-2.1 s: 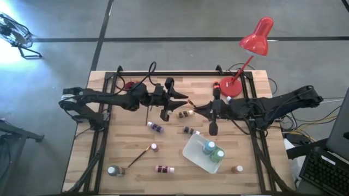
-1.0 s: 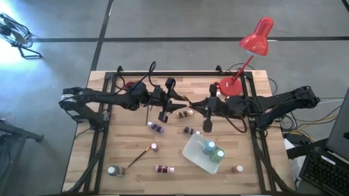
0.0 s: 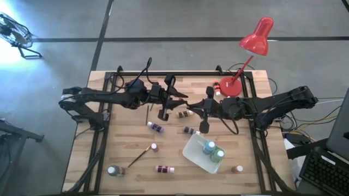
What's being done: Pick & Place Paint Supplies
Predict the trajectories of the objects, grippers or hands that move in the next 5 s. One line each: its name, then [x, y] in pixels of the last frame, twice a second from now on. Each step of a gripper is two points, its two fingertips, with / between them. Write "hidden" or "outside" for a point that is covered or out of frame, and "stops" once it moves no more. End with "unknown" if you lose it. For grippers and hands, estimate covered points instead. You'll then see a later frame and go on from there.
wide-tipped paintbrush: [188, 105] [187, 104] [168, 96] [142, 87] [133, 87] stops
robot's left gripper: [188, 96]/[187, 100] [188, 98]/[188, 98] [179, 88]/[179, 88] [145, 73]/[145, 73] [130, 73]/[130, 73] [129, 76]/[129, 76] [131, 78]/[131, 78] [133, 81]/[133, 81] [133, 82]/[134, 82] [132, 79]/[137, 81] [132, 74]/[138, 78]
robot's right gripper: [187, 107]/[187, 107] [187, 108]/[187, 106] [198, 110]/[200, 104] [202, 109]/[206, 101] [203, 106]/[206, 99] [202, 105]/[206, 97] stops

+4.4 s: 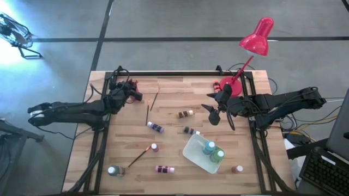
robot's left gripper: [132, 80]/[136, 82] [132, 77]/[138, 80] [143, 72]/[148, 78] [150, 83]/[153, 90] [163, 93]/[165, 100] [173, 99]/[174, 106] [166, 104]/[167, 111] [171, 105]/[172, 111] [171, 101]/[171, 107] [171, 101]/[172, 107] [166, 104]/[166, 110]
robot's right gripper: [202, 104]/[206, 96] [202, 104]/[206, 96] [202, 104]/[207, 95] [202, 102]/[206, 94] [200, 108]/[203, 100] [205, 120]/[206, 111] [198, 119]/[200, 109] [209, 119]/[212, 110] [197, 112]/[200, 104] [192, 108]/[193, 100] [189, 114]/[189, 105]

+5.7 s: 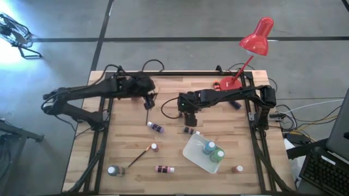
tan paint bottle with white cap: [185, 114] hidden hidden hidden [189, 113] [187, 121] [184, 123] [183, 121] [183, 120] stops
robot's left gripper: [154, 87]/[157, 93] [152, 85]/[155, 92] [152, 85]/[155, 91] [154, 88]/[157, 94] [163, 92]/[163, 96] [175, 97]/[175, 95] [187, 104]/[186, 103] [192, 113]/[191, 112] [191, 117]/[190, 116] stops
robot's right gripper: [185, 116]/[186, 109] [185, 118]/[184, 110] [186, 119]/[186, 113] [186, 111]/[185, 108] [192, 111]/[192, 107] [187, 120]/[186, 117] [184, 119]/[183, 118] [184, 117]/[183, 115] [183, 116]/[182, 115] [183, 115]/[182, 114] [179, 116]/[178, 114]

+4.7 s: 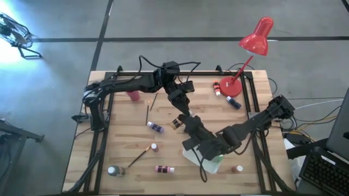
tan paint bottle with white cap: [182, 120] [179, 120] [179, 120] [179, 120] [178, 120] [177, 118] [184, 107] [194, 107] [189, 117] [190, 134] [194, 146]
robot's left gripper: [191, 118]/[189, 117] [191, 118]/[190, 117] [191, 120]/[190, 119] [190, 120]/[190, 119] [190, 120]/[189, 119] [189, 115]/[187, 114] [193, 101]/[190, 105] [200, 101]/[200, 106] [195, 111]/[195, 117] [196, 136]/[195, 141] [201, 146]/[199, 151]
robot's right gripper: [181, 115]/[180, 114] [179, 115]/[178, 113] [180, 114]/[179, 112] [180, 113]/[179, 112] [180, 117]/[180, 111] [194, 113]/[201, 105] [209, 109]/[215, 100] [221, 105]/[227, 97] [226, 100]/[233, 93] [228, 95]/[236, 88] [228, 95]/[236, 88]

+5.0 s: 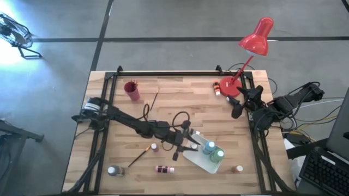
tan paint bottle with white cap: [194, 146] [198, 158] [197, 156] [194, 155] [191, 153] [188, 152] stops
robot's left gripper: [201, 146]/[199, 151] [206, 157]/[205, 162] [203, 154]/[202, 159] [199, 151]/[198, 156] [196, 150]/[195, 155] [196, 148]/[195, 155] [194, 144]/[194, 151] [159, 110]/[162, 117] [148, 92]/[152, 97] [155, 80]/[159, 85] [157, 82]/[161, 86]
robot's right gripper: [228, 95]/[236, 88] [227, 97]/[234, 91] [227, 98]/[234, 91] [226, 99]/[233, 92] [226, 99]/[233, 92] [226, 99]/[233, 92] [226, 99]/[233, 92] [224, 100]/[231, 93] [220, 100]/[227, 93] [217, 100]/[224, 94] [213, 102]/[221, 96]

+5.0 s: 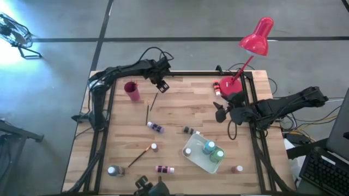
thin black paintbrush: [155, 99] [155, 99] [155, 99] [155, 99] [154, 99] [158, 99] [164, 89] [150, 77] [134, 77] [130, 83] [132, 87]
thin black paintbrush: [148, 113] [148, 113] [148, 113] [148, 113] [132, 115] [121, 116] stops
robot's left gripper: [157, 82]/[161, 86] [155, 84]/[159, 87] [156, 86]/[159, 89] [157, 88]/[160, 90] [160, 90]/[160, 90] [167, 90]/[167, 90] [176, 77]/[176, 77] [153, 67]/[153, 67] [129, 66]/[129, 66] [131, 74]/[131, 74] [133, 78]/[133, 78]

